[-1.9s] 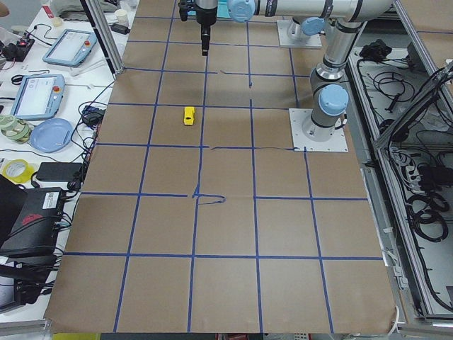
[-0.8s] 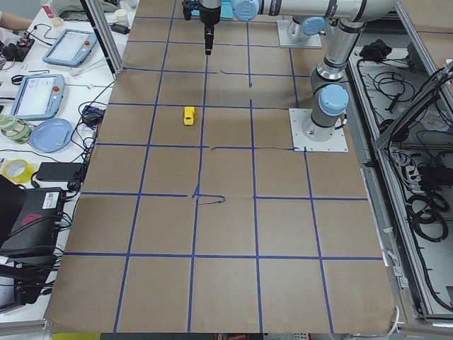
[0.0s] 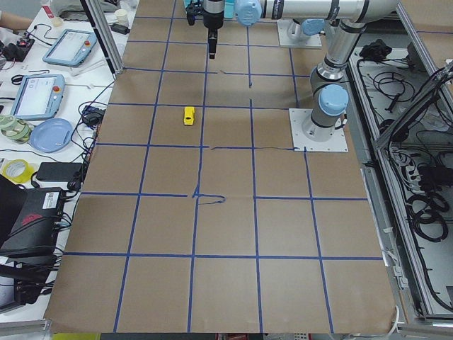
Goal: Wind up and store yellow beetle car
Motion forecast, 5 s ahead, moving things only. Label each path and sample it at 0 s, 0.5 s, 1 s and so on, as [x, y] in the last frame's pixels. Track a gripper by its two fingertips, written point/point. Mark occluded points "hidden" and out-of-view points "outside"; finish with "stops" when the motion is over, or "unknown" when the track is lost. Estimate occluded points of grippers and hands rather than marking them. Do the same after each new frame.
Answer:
robot's left gripper: [212, 59]/[212, 45] [212, 59]/[213, 46] [211, 60]/[213, 46] [210, 61]/[212, 47] [202, 67]/[213, 56] [186, 83]/[205, 78] [179, 97]/[197, 97] [179, 106]/[197, 106] [179, 110]/[197, 110] [182, 113]/[199, 111] [183, 114]/[197, 113]

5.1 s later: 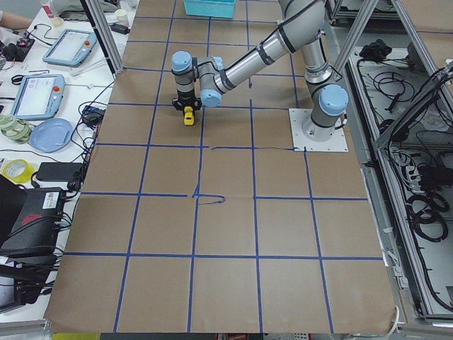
yellow toy beetle car: [189, 115] [188, 122] [186, 129] [185, 134] [185, 132] [187, 105] [190, 60] [190, 38] [190, 28] [190, 20] [190, 20]
robot's left gripper: [184, 114]/[195, 114] [184, 116]/[193, 116] [183, 125]/[191, 125] [182, 135]/[191, 135] [180, 139]/[192, 138] [178, 137]/[192, 137] [176, 125]/[191, 125] [180, 98]/[195, 95] [195, 69]/[209, 62] [207, 55]/[217, 45] [209, 62]/[213, 48]

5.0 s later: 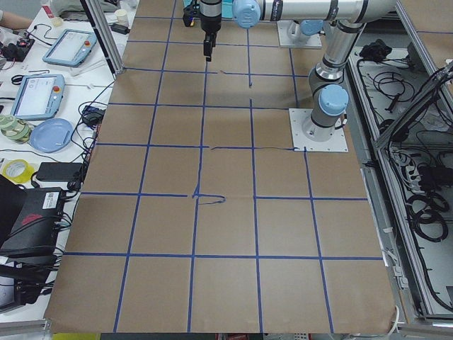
robot's right gripper: outside outside [211, 11]/[207, 2] [212, 22]/[203, 16] [209, 22]/[196, 19] [202, 16]/[187, 14] [199, 15]/[185, 14] [199, 17]/[186, 17] [198, 19]/[187, 19] [195, 16]/[188, 16] [194, 6]/[187, 5]

